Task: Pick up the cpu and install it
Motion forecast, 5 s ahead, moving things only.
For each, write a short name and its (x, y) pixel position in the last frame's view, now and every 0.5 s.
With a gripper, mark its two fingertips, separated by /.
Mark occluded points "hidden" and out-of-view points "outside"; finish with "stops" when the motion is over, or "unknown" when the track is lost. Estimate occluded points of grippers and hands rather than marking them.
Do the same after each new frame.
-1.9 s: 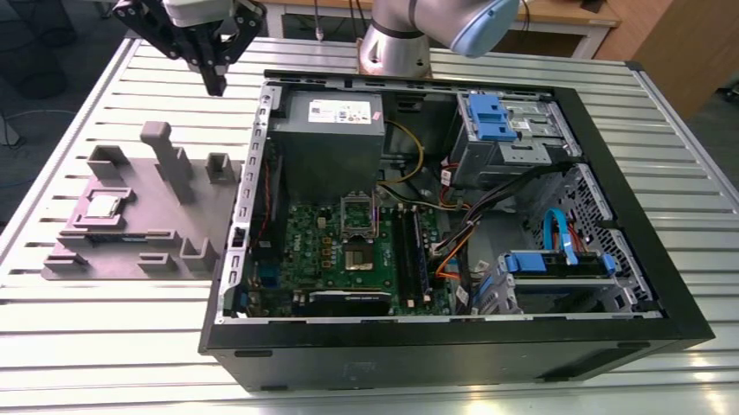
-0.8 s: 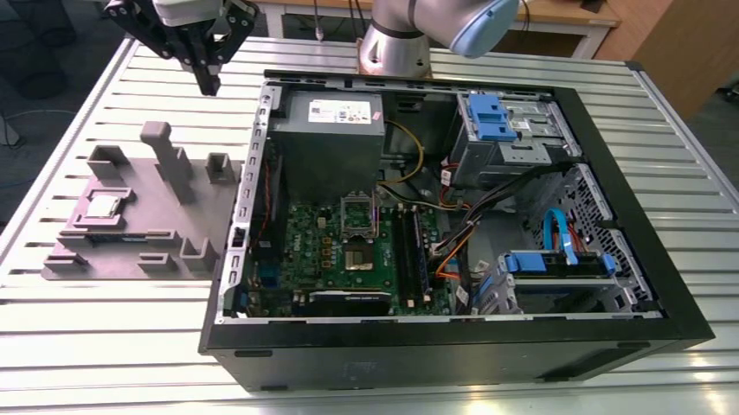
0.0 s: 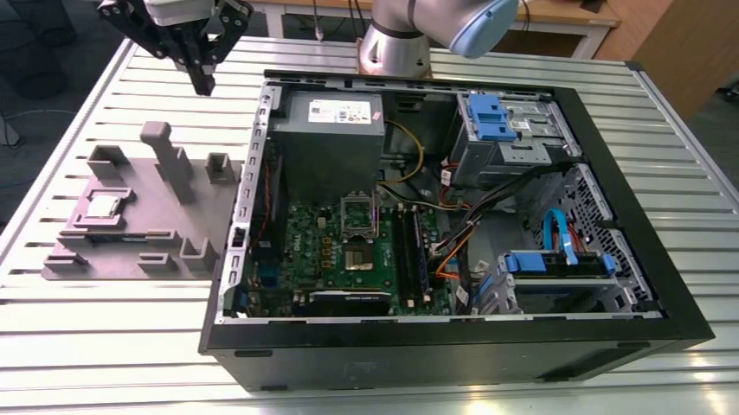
gripper: (209, 96)/(209, 96) (206, 96)/(206, 96) (203, 96)/(202, 96) (201, 96)/(200, 96) (199, 96)/(198, 96) (196, 96)/(196, 96) (194, 97)/(193, 96) (191, 97)/(191, 97) (189, 97)/(188, 97) (186, 97)/(185, 97) (181, 97)/(180, 97)

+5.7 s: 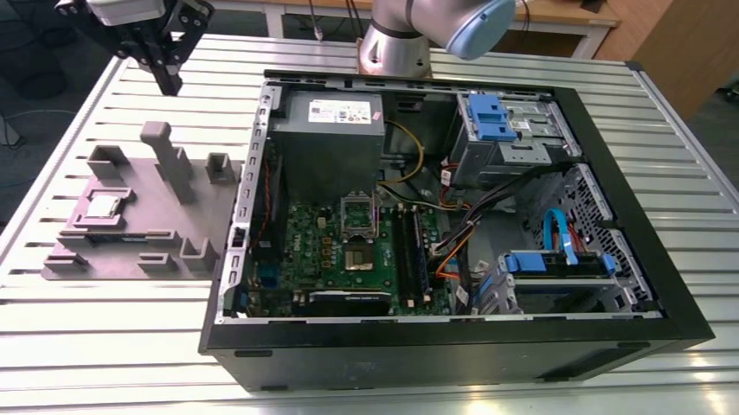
gripper: (177, 97)/(176, 97) (174, 97)/(174, 97) (172, 97)/(171, 97) (171, 97)/(170, 97) (169, 97)/(169, 97) (167, 97)/(166, 97) (163, 97)/(163, 97) (159, 97)/(158, 97) (154, 97)/(154, 97) (148, 97)/(148, 97) (142, 97)/(141, 97)

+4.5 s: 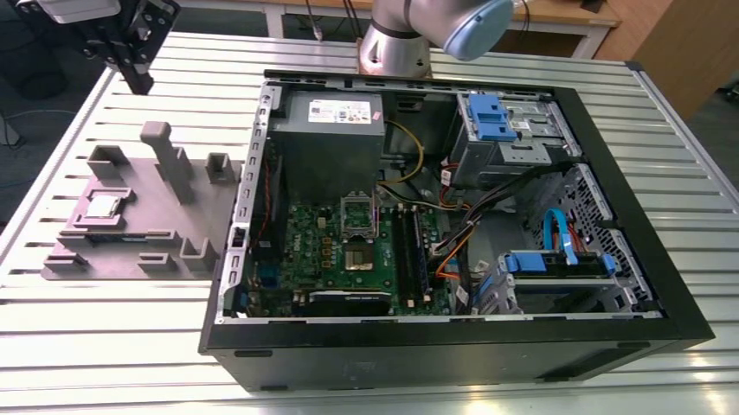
gripper: (148, 97)/(148, 97) (142, 97)/(141, 97) (138, 97)/(137, 97) (135, 97)/(134, 97) (133, 97)/(133, 97) stops

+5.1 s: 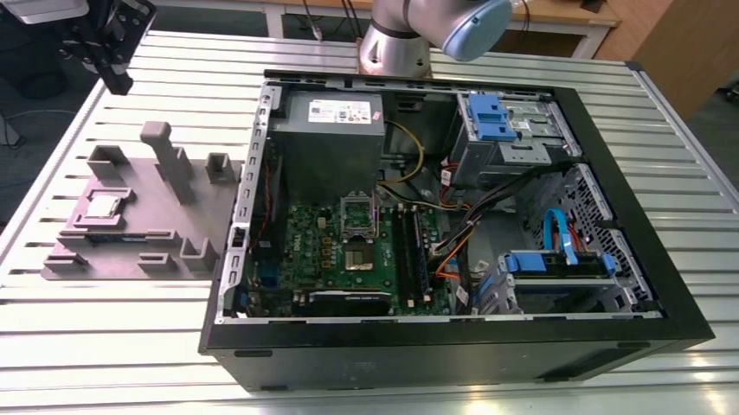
gripper: (128, 98)/(127, 98) (127, 98)/(126, 98) (125, 98)/(125, 98) (124, 98)/(123, 98) (122, 99)/(122, 99) (119, 99)/(119, 99) (115, 99)/(114, 99) (110, 99)/(110, 99) stops

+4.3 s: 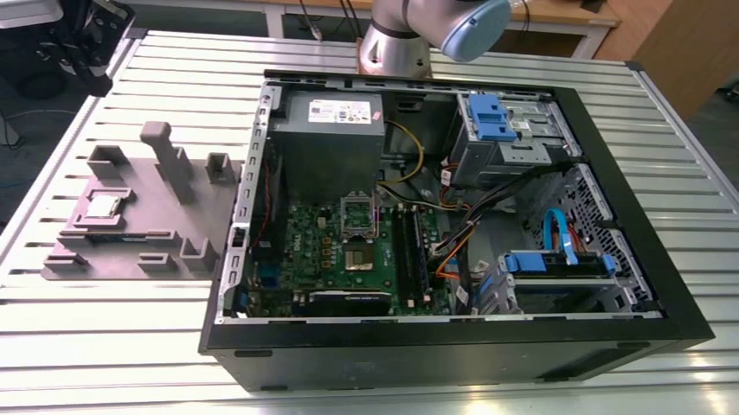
gripper: (108, 99)/(107, 99) (108, 99)/(107, 99) (104, 99)/(104, 99) (97, 99)/(96, 99) (86, 100)/(85, 100) (75, 100)/(74, 100) (62, 100)/(62, 100) (50, 100)/(49, 100) stops

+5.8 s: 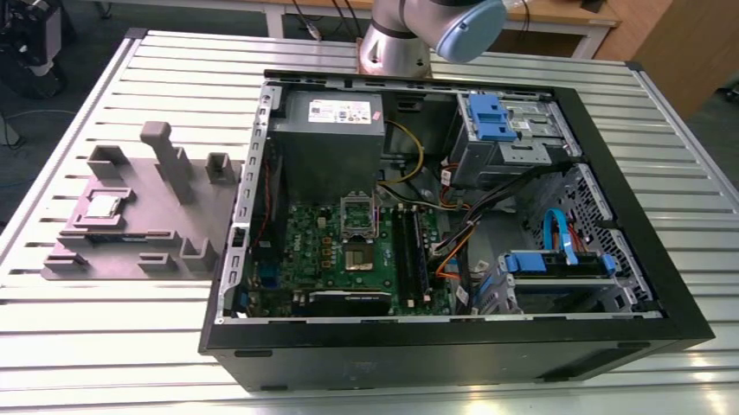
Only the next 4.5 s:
gripper: (53, 101)/(37, 99) (63, 100)/(24, 97) (67, 99)/(18, 98) (67, 100)/(17, 99) (67, 100)/(17, 99) (64, 100)/(14, 100) (62, 104)/(12, 104) (64, 112)/(15, 111) (66, 115)/(16, 116) (67, 118)/(18, 119)

